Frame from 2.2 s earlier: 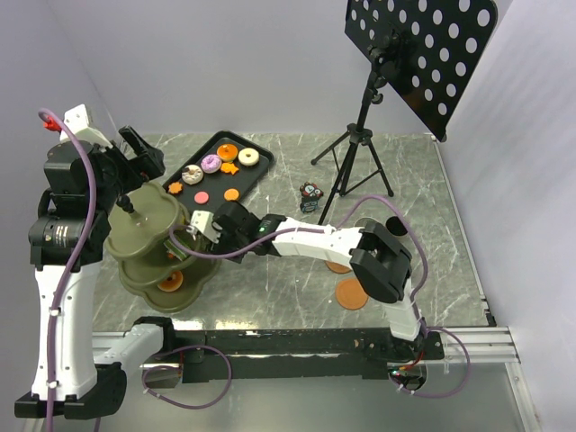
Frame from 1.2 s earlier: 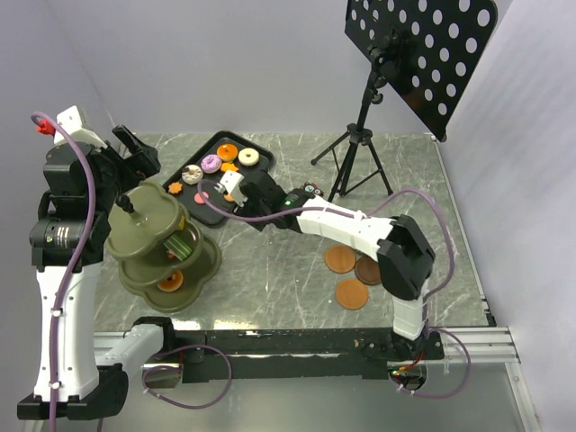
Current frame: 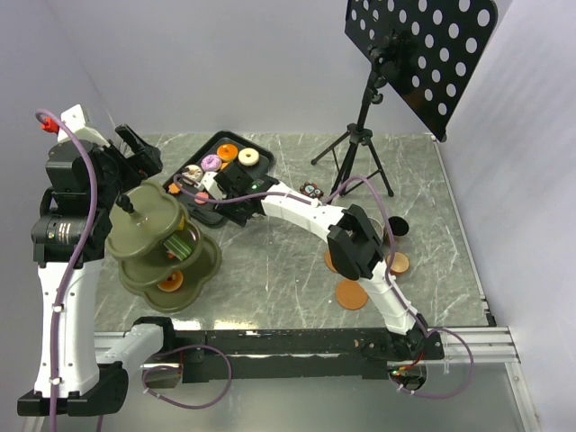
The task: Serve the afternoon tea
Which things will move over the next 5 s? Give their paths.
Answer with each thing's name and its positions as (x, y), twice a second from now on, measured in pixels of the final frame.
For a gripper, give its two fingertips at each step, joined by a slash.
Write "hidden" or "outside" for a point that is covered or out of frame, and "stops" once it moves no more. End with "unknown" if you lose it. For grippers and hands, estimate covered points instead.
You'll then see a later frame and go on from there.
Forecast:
pink macaron: (202, 197) (202, 197) (203, 195) (211, 184) (214, 172) (189, 168) (163, 186) (156, 201) (155, 205) stops
metal tongs: (218, 199) (218, 200) (220, 198) (228, 189) (234, 180) (216, 179) (193, 195) (183, 203) (198, 192) (218, 180) (232, 176)
robot's left gripper: (122, 167)/(157, 150) (125, 166)/(159, 150) (127, 166)/(161, 150) (124, 166)/(159, 150) (123, 166)/(157, 148) (107, 160)/(142, 139) (105, 158)/(139, 137) stops
robot's right gripper: (238, 220)/(245, 208) (241, 219)/(246, 209) (245, 214)/(248, 207) (248, 208)/(253, 201) (254, 205)/(260, 198) (248, 194)/(254, 185) (228, 211)/(232, 201) (222, 217)/(225, 206) (220, 216)/(225, 199) (242, 187)/(251, 174) (260, 202)/(269, 193)

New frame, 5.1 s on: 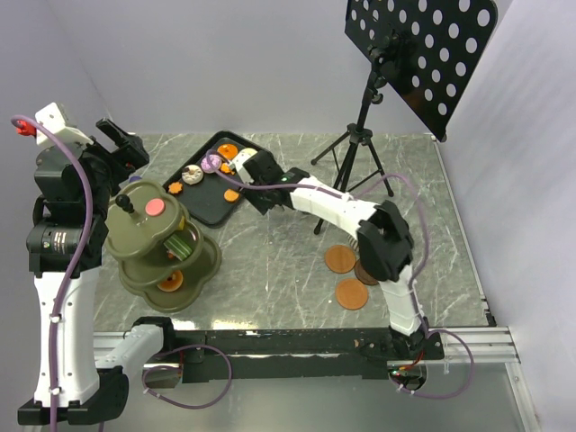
purple iced donut: (211, 163) (211, 163) (210, 163) (210, 163) (209, 164) (210, 160) (212, 156) (214, 153) (214, 152) stops
metal tongs: (234, 175) (230, 175) (228, 174) (228, 172) (227, 173) (228, 170) (232, 165) stops
robot's left gripper: (102, 158)/(138, 138) (100, 161)/(135, 141) (100, 162)/(135, 142) (101, 161)/(137, 142) (103, 160)/(138, 142) (104, 160)/(140, 142) (101, 164)/(137, 144) (108, 164)/(142, 144) (110, 166)/(143, 146) (108, 168)/(144, 150) (119, 171)/(158, 160)
robot's right gripper: (260, 205)/(268, 196) (251, 199)/(259, 189) (250, 193)/(259, 183) (247, 191)/(255, 180) (246, 196)/(253, 186) (248, 189)/(254, 182) (248, 180)/(253, 174) (252, 181)/(256, 177) (244, 187)/(252, 178) (249, 190)/(258, 179) (243, 180)/(252, 171)

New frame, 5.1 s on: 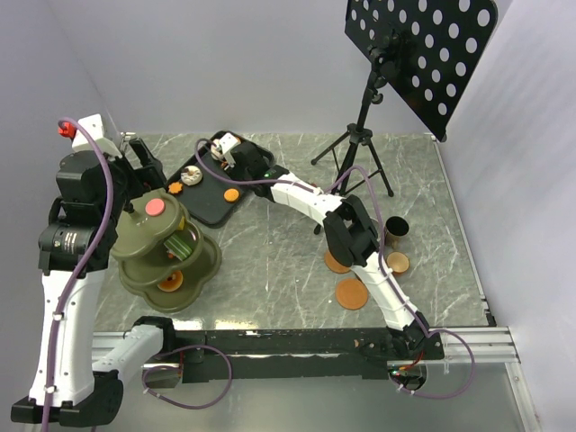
purple iced donut: (219, 150) (218, 151) (218, 151) (217, 153) (216, 151) (217, 153) (215, 195) (201, 223) (193, 232) (189, 234) (187, 233)
metal tongs: (233, 161) (232, 163) (232, 163) (232, 166) (232, 164) (234, 164) (234, 201) (222, 227) (213, 236) (208, 238) (206, 237)
robot's left gripper: (120, 173)/(159, 162) (119, 174)/(158, 164) (119, 174)/(158, 164) (118, 175)/(157, 163) (117, 175)/(156, 163) (110, 173)/(149, 158) (115, 169)/(151, 152) (126, 173)/(161, 157) (126, 176)/(161, 161) stops
robot's right gripper: (241, 178)/(250, 169) (240, 180)/(250, 170) (243, 180)/(251, 173) (249, 184)/(255, 179) (248, 179)/(252, 175) (253, 180)/(257, 176) (261, 216)/(264, 210) (253, 244)/(256, 238) (242, 254)/(245, 248) (232, 252)/(235, 246) (232, 254)/(235, 247)

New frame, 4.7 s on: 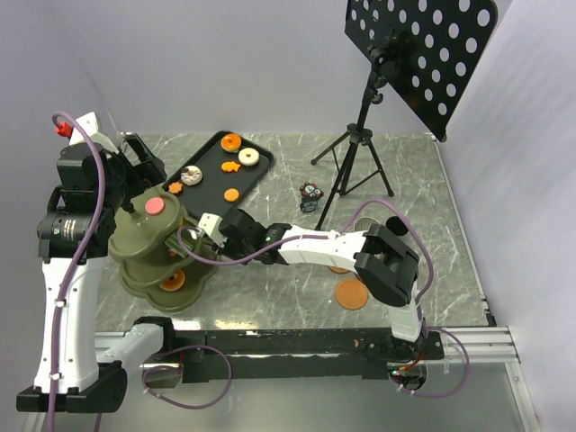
white donut with chocolate drizzle: (191, 175) (191, 175) (191, 175) (191, 175) (191, 175) (191, 175) (191, 175) (191, 175) (193, 170) (196, 163) (205, 167)
metal tongs: (206, 238) (206, 237) (210, 232) (234, 213) (233, 187) (212, 185) (210, 184) (209, 184) (211, 180) (213, 174) (225, 178)
robot's left gripper: (126, 178)/(161, 163) (125, 178)/(161, 163) (123, 179)/(158, 162) (119, 178)/(154, 161) (116, 171)/(152, 155) (121, 172)/(159, 161) (130, 172)/(169, 165) (131, 173)/(171, 168) (132, 174)/(173, 168) (131, 163)/(170, 153) (130, 159)/(166, 141)
robot's right gripper: (233, 254)/(235, 248) (232, 254)/(236, 245) (233, 246)/(239, 234) (257, 233)/(264, 222) (248, 201)/(257, 191) (235, 204)/(243, 193) (231, 208)/(239, 196) (230, 206)/(237, 195) (234, 201)/(239, 193) (238, 195)/(244, 187) (253, 198)/(259, 189)

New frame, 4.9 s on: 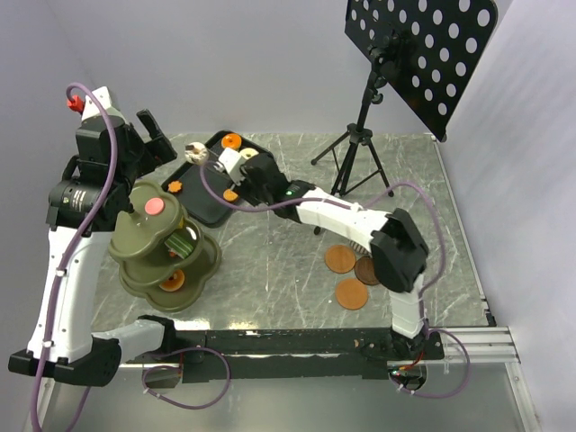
white donut with chocolate drizzle: (196, 153) (213, 196) (211, 227) (208, 240) (204, 253) stops
metal tongs: (217, 166) (233, 204) (231, 233) (227, 242) (223, 252) (218, 246) (215, 239) (235, 227) (236, 187) (237, 175) (238, 174)
robot's left gripper: (131, 158)/(168, 142) (130, 160)/(164, 141) (125, 161)/(160, 142) (115, 165)/(150, 143) (115, 159)/(150, 140) (109, 156)/(144, 137) (102, 153)/(138, 135) (97, 153)/(135, 136) (103, 167)/(141, 152) (106, 172)/(143, 157) (105, 173)/(142, 157)
robot's right gripper: (245, 190)/(251, 181) (272, 225)/(277, 216) (271, 253)/(274, 243) (270, 266)/(272, 255) (264, 264)/(265, 254) (256, 262)/(258, 251) (252, 257)/(255, 243) (270, 239)/(275, 227) (269, 203)/(276, 192) (263, 202)/(271, 192) (262, 198)/(270, 186)

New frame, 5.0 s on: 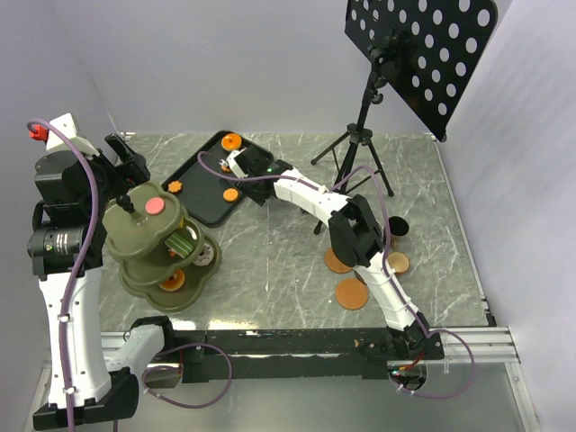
orange fish-shaped cookie: (230, 166) (230, 167) (232, 169) (232, 173) (231, 175) hidden hidden hidden (181, 141) (162, 182) (153, 195)
metal tongs: (238, 174) (239, 175) (239, 173) (239, 164) (238, 168) (234, 178) (234, 182) (238, 176) (214, 162) (192, 193) (185, 204)
robot's left gripper: (105, 173)/(142, 157) (105, 172)/(142, 157) (104, 173)/(141, 157) (99, 169)/(136, 153) (100, 168)/(136, 151) (99, 168)/(136, 150) (98, 168)/(135, 151) (98, 168)/(134, 150) (96, 166)/(131, 146) stops
robot's right gripper: (261, 197)/(270, 186) (264, 195)/(270, 187) (265, 192)/(270, 186) (265, 184)/(270, 179) (259, 189)/(264, 182) (260, 199)/(267, 189) (265, 199)/(269, 192) (266, 197)/(270, 191) (251, 177)/(256, 170) (230, 217)/(233, 208) (229, 219)/(232, 209)

